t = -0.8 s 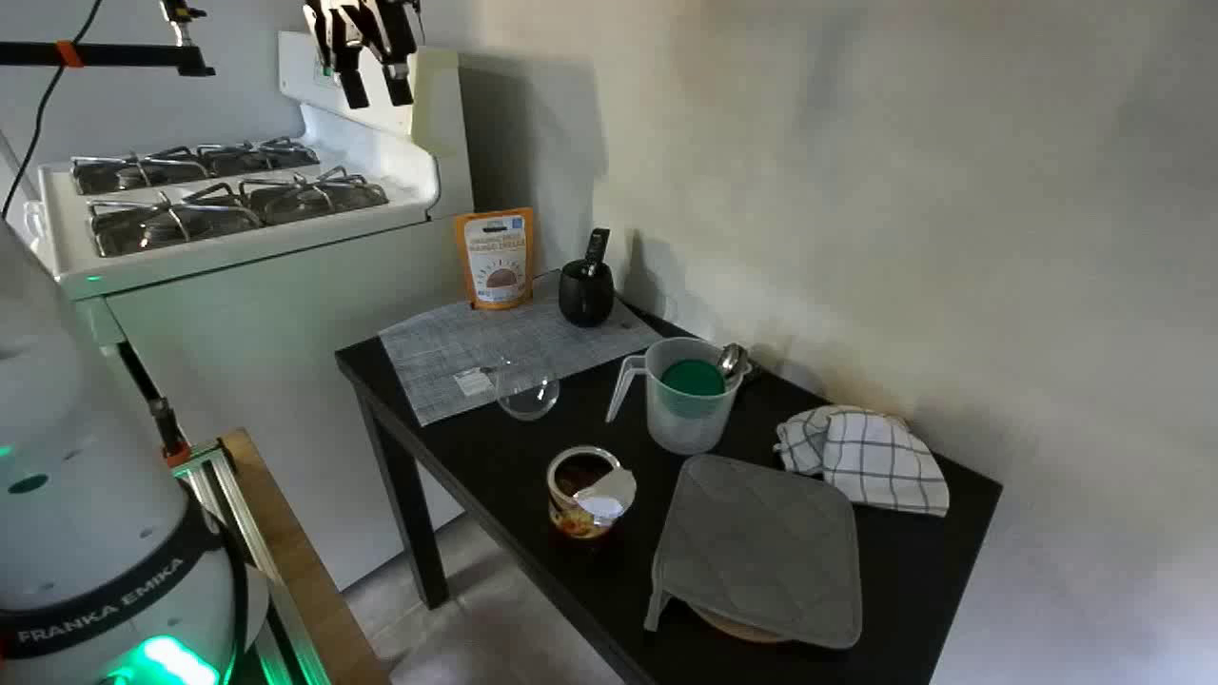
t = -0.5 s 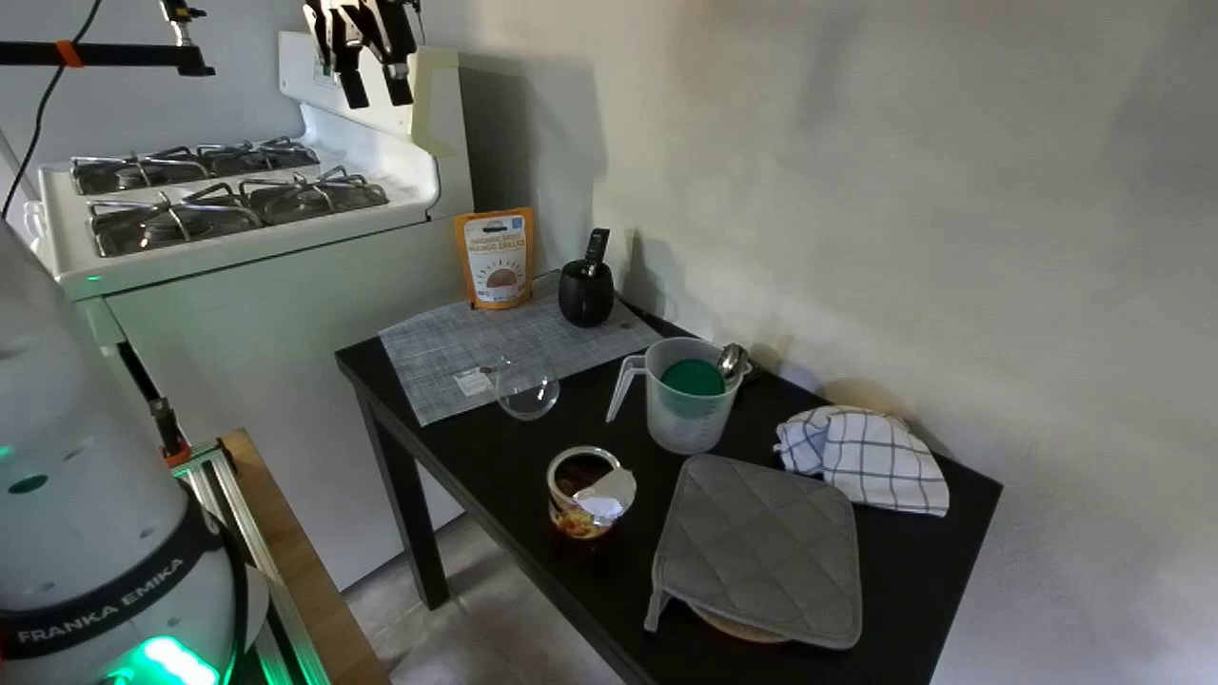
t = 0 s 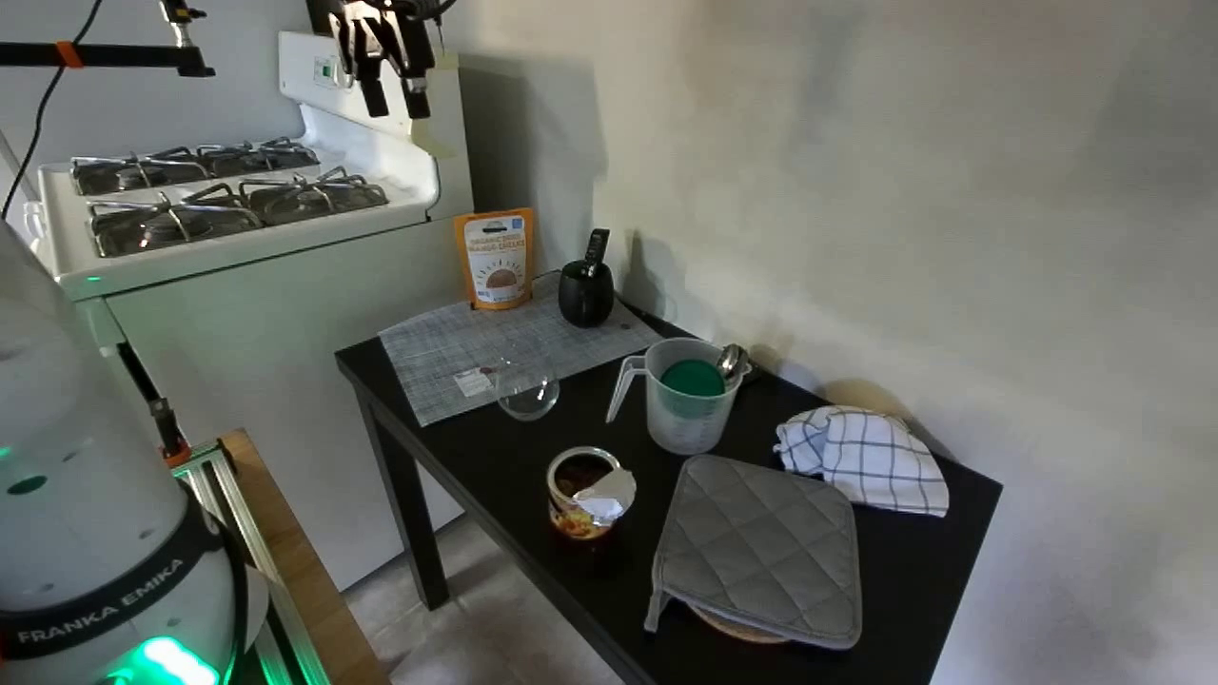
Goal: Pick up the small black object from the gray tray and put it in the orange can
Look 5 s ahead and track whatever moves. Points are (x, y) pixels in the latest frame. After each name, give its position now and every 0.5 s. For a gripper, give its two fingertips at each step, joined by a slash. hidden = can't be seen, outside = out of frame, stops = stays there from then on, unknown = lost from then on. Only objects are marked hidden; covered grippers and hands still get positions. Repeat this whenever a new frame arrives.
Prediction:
gripper: (424, 117)/(386, 117) (449, 214)/(429, 199) (437, 308)/(425, 294) (444, 314)/(432, 294) (474, 337)/(466, 303) (454, 376)/(452, 341) (474, 376)/(472, 343) (474, 364)/(473, 335) (481, 370)/(482, 348) (494, 375)/(495, 359) (492, 374)/(493, 356)

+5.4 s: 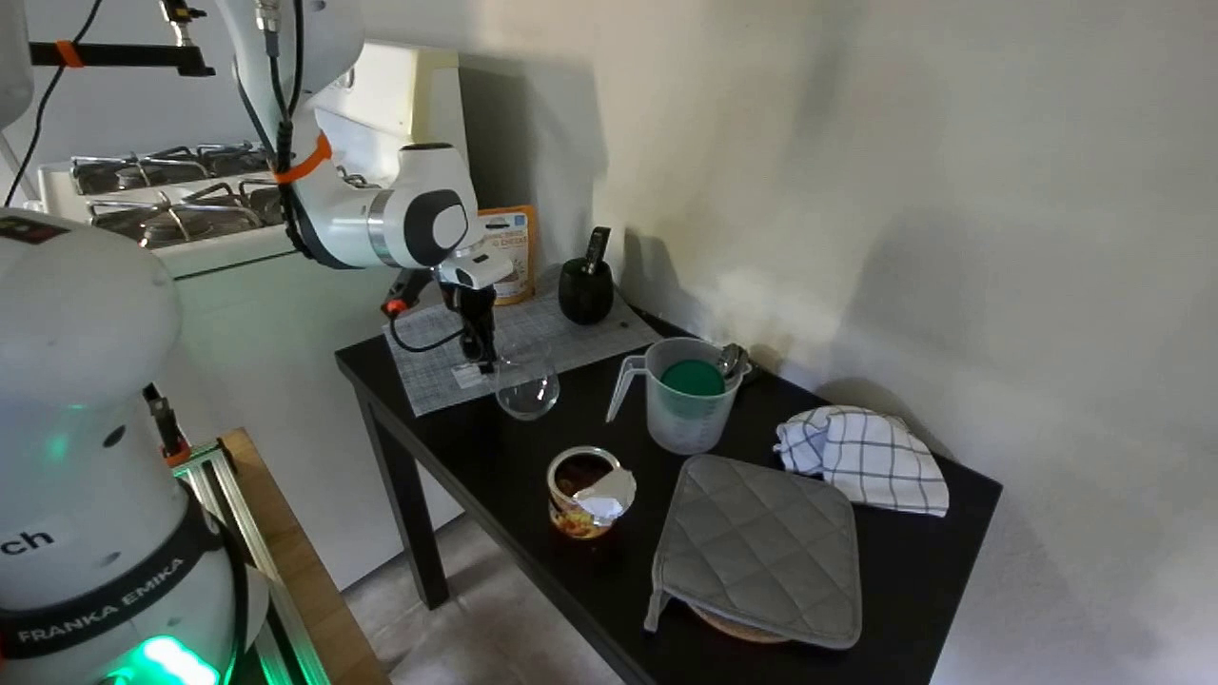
small black object: (485, 369) (485, 368) (485, 367) (488, 336) (493, 295) (524, 306) (556, 318) (574, 373) (574, 421) (572, 443) (569, 458)
gripper: (488, 370)/(491, 358) (487, 366)/(488, 363) (488, 369)/(489, 366) (491, 339)/(492, 336) (496, 298)/(497, 294) (524, 289)/(525, 285) (561, 317)/(564, 313) (573, 374)/(578, 369) (569, 427)/(575, 423) (574, 446)/(581, 442) (575, 460)/(590, 452)

